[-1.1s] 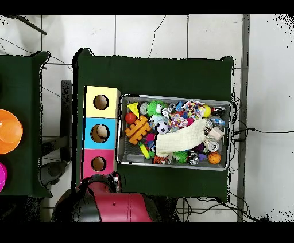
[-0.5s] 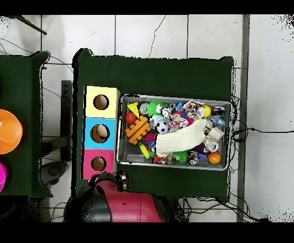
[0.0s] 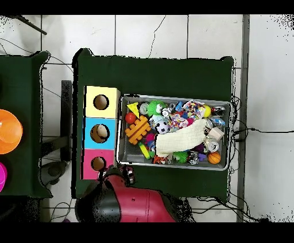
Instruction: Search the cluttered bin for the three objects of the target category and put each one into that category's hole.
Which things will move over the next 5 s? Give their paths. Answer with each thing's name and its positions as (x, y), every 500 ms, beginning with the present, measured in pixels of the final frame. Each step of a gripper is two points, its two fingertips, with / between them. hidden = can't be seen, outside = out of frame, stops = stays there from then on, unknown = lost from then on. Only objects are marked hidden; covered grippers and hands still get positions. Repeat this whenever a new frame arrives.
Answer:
gripper: (117, 165)/(127, 164) (121, 161)/(131, 161) (131, 161)/(141, 161) (136, 160)/(145, 160) (136, 162)/(145, 161) (134, 165)/(143, 164) (134, 168)/(143, 166) stops

